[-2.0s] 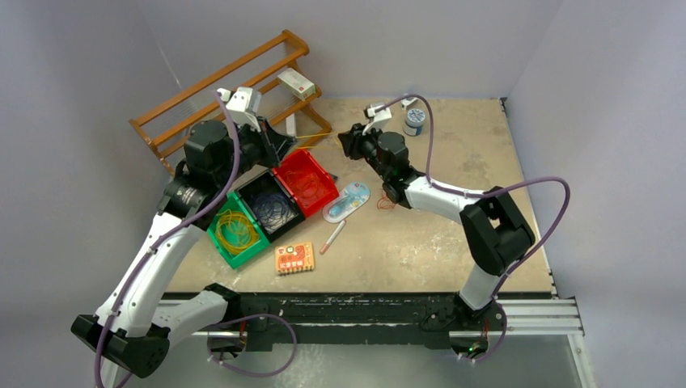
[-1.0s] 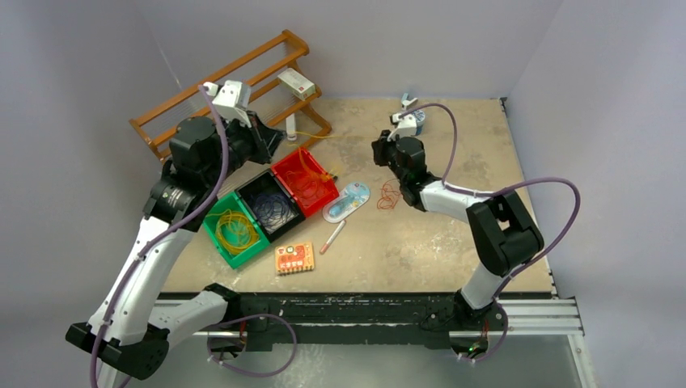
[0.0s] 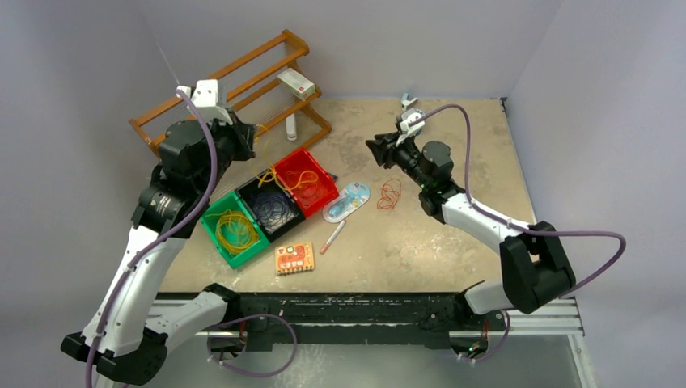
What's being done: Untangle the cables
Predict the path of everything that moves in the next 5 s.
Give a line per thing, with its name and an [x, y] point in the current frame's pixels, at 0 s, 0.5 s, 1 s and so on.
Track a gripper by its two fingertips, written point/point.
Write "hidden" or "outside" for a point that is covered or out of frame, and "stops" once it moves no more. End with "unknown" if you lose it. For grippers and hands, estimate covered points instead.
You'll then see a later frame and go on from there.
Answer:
yellow cable: [282, 178] [220, 192] [211, 208] [224, 218] [231, 225] [235, 229] stops
robot's left gripper: [253, 125]/[254, 125] [184, 145]/[186, 144] [162, 159]/[163, 158] [174, 164]/[175, 164] [200, 174]/[202, 174] [218, 184]/[219, 183] [224, 202]/[225, 202] [230, 216]/[231, 215] [232, 218]/[232, 218] [227, 212]/[236, 206] [219, 209]/[233, 200]

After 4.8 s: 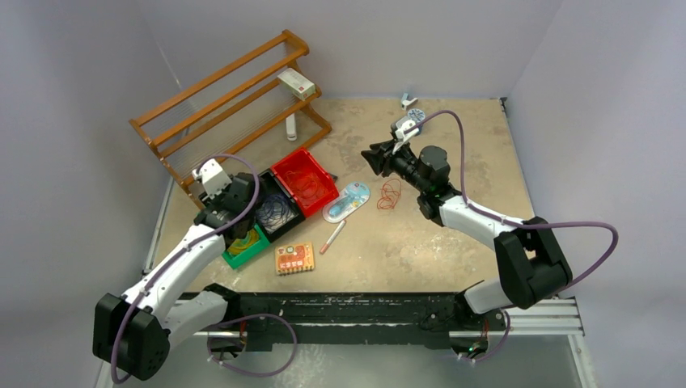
robot's left gripper: [222, 206]/[234, 197] [224, 214]/[234, 205] [232, 225]/[240, 219] [224, 225]/[225, 223] [225, 227]/[227, 225] [219, 216]/[227, 207] [216, 192]/[232, 179] [253, 185]/[271, 178] stops
robot's right gripper: [362, 151]/[369, 145] [362, 151]/[369, 146] [362, 152]/[369, 146] [362, 152]/[369, 147] [362, 152]/[369, 147] [362, 152]/[369, 147] [376, 153]/[386, 149] [391, 172]/[404, 173] [395, 174]/[409, 174] [393, 182]/[407, 181] [391, 179]/[396, 178]

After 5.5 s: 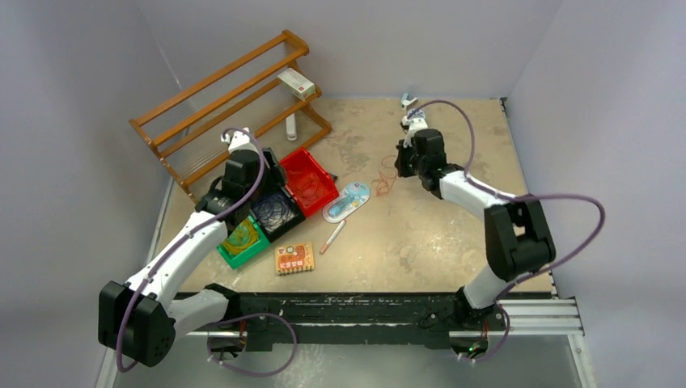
thin orange cable: [385, 179] [390, 156] [388, 156] [388, 156] [387, 156] [385, 154] [386, 153] [380, 152] [347, 150] [319, 167] [313, 169]
robot's left gripper: [265, 176]/[283, 170] [302, 152]/[317, 148] [345, 157]/[355, 157] [365, 163]/[375, 168] [375, 170]/[380, 172] [373, 173]/[374, 173] [356, 182]/[357, 182] [330, 180]/[331, 180] [296, 177]/[297, 177] [291, 187]/[292, 187] [299, 182]/[303, 182]
robot's right gripper: [396, 163]/[396, 163] [401, 133]/[401, 133] [399, 128]/[399, 128] [398, 129]/[398, 129] [397, 130]/[397, 130] [399, 129]/[399, 129] [421, 119]/[421, 119] [434, 121]/[434, 121] [359, 140]/[359, 140] [322, 139]/[322, 139] [319, 139]/[319, 139]

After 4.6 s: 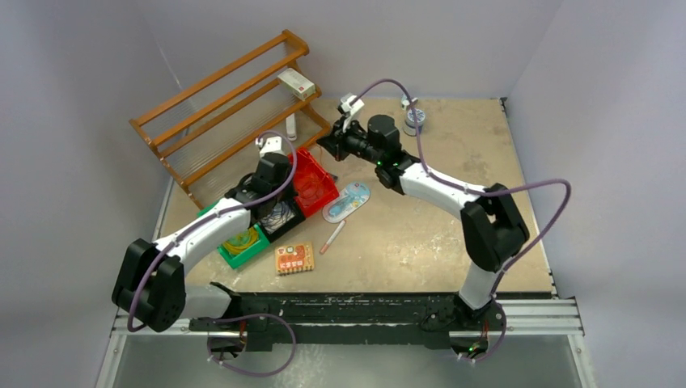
thin orange cable: [314, 170] [313, 169] [312, 169] [302, 174] [305, 180] stops
robot's left gripper: [291, 186]/[292, 185] [297, 182]/[306, 182] [270, 168]/[286, 166] [246, 163]/[264, 160] [245, 169]/[263, 166] [245, 170]/[263, 167] [242, 170]/[266, 166] [247, 170]/[272, 165] [230, 167]/[256, 159] [207, 174]/[235, 162] [205, 173]/[236, 161]
robot's right gripper: [317, 140]/[317, 140] [320, 137]/[320, 137] [315, 135]/[315, 135] [302, 154]/[302, 154] [295, 170]/[295, 170] [298, 176]/[301, 173] [299, 158]/[307, 150] [333, 157]/[344, 150] [417, 132]/[450, 129] [454, 143]/[492, 149] [455, 142]/[492, 150]

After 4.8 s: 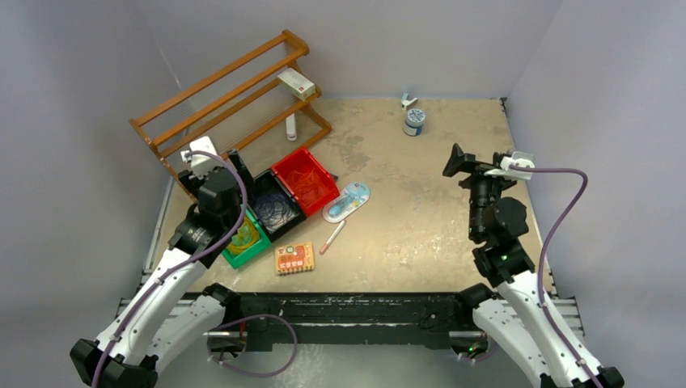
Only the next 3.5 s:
robot's left gripper: [206, 174]/[236, 162] [205, 173]/[236, 161] [195, 176]/[226, 161] [197, 179]/[228, 164] [198, 179]/[228, 163] [192, 178]/[222, 160] [183, 181]/[213, 161] [177, 181]/[208, 159]
robot's right gripper: [456, 143]/[493, 150] [454, 142]/[491, 150] [468, 139]/[506, 150] [465, 138]/[502, 149] [464, 137]/[502, 147] [471, 132]/[510, 144] [474, 133]/[513, 144] [431, 132]/[469, 127]

